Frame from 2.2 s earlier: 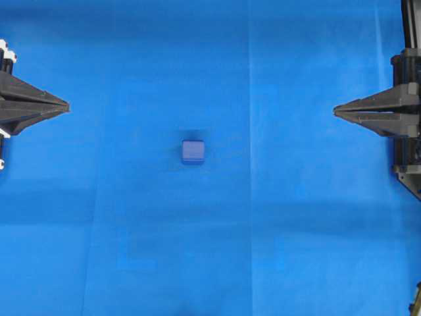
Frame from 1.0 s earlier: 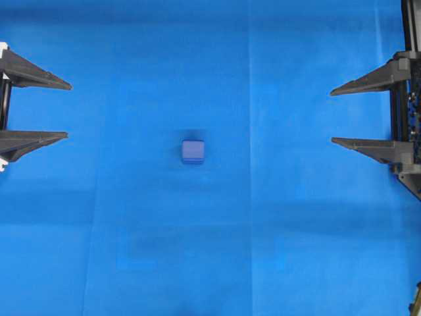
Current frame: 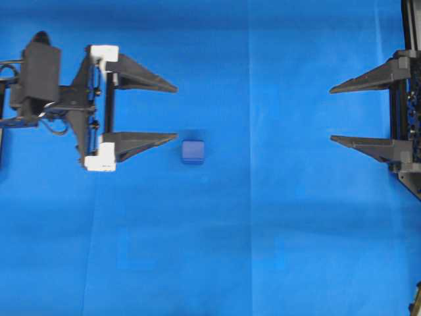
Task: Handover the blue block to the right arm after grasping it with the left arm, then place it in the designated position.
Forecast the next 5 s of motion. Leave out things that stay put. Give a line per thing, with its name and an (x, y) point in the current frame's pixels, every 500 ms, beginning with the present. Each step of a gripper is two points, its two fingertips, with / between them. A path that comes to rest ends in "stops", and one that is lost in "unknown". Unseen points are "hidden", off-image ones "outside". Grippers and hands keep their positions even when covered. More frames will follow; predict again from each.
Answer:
robot's left gripper: (175, 83)/(173, 141) (193, 85)/(193, 141) (197, 105)/(197, 157) (205, 110)/(206, 162) (205, 110)/(205, 162) (205, 110)/(205, 162) (205, 110)/(205, 162) (206, 119)/(207, 168) (203, 134)/(205, 176) (198, 137)/(202, 177) (200, 144)/(202, 173)

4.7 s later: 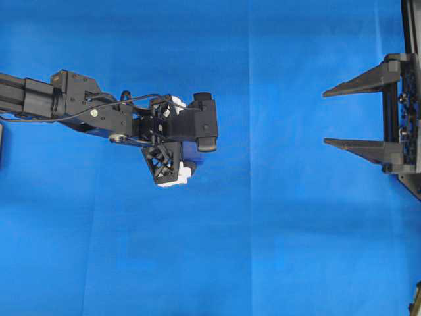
blue block: (193, 151) (193, 153) (192, 153) (189, 146) (184, 132) (181, 122) (181, 121) (182, 118) (184, 110) (176, 105) (174, 103)
robot's left gripper: (199, 137)/(203, 177) (200, 152)/(201, 174) (199, 152)/(200, 175) (197, 141)/(198, 166) (194, 127)/(194, 156) (189, 113)/(189, 143) (189, 113)/(189, 143) (189, 113)/(189, 143) (193, 103)/(193, 135) (183, 91)/(182, 125) (183, 91)/(182, 125)

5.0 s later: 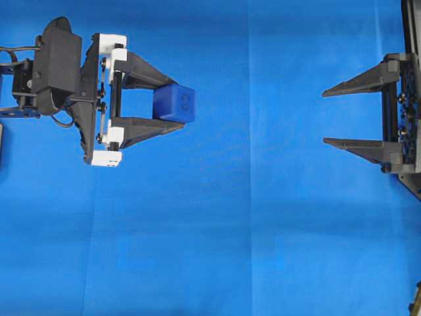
robot's right gripper: (331, 147)/(327, 87) (329, 147)/(327, 84) (329, 140)/(330, 83) (325, 137)/(329, 105) (324, 137)/(328, 106) (323, 137)/(326, 106) (322, 138)/(324, 107) (270, 138)/(261, 113) (207, 127)/(187, 104) (181, 125)/(158, 103) (176, 120)/(164, 108)

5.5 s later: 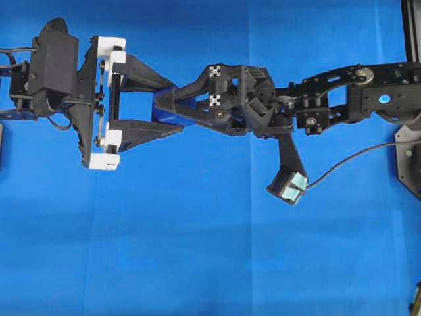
blue block: (174, 106) (173, 107) (183, 109) (233, 107) (251, 105) (258, 106) (265, 107) (268, 107) (268, 107) (269, 108) (281, 114)
robot's left gripper: (182, 95)/(181, 129) (183, 82)/(180, 142) (183, 82)/(180, 142) (179, 80)/(176, 141) (178, 80)/(175, 141) (178, 80)/(175, 141) (178, 83)/(174, 144) stops
robot's right gripper: (176, 120)/(164, 109) (176, 120)/(164, 108) (179, 122)/(167, 109) (237, 121)/(230, 107) (253, 118)/(247, 104) (255, 128)/(251, 98) (262, 127)/(261, 95) (263, 127)/(263, 95) (263, 126)/(263, 95) (263, 127)/(263, 96) (279, 135)/(282, 107)

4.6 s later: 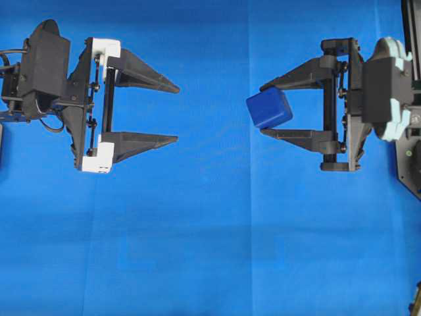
blue block: (269, 108) (284, 116) (287, 118) (278, 122) (239, 139) (205, 153) (197, 156) (189, 159) (202, 161) (208, 162) (208, 162)
robot's right gripper: (264, 127)/(265, 96) (281, 135)/(284, 107) (281, 136)/(284, 107) (277, 140)/(279, 112) (238, 159)/(239, 134) (202, 171)/(202, 149) (191, 176)/(191, 156) (191, 176)/(191, 156) (189, 182)/(192, 145) (198, 168)/(202, 128) (246, 136)/(253, 89)

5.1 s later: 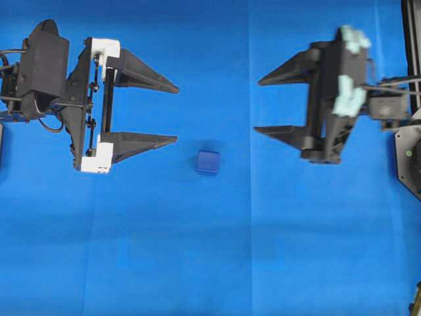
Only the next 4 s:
robot's right gripper: (256, 131)/(263, 84) (283, 121)/(290, 71) (278, 131)/(279, 79) (274, 143)/(268, 92) stops

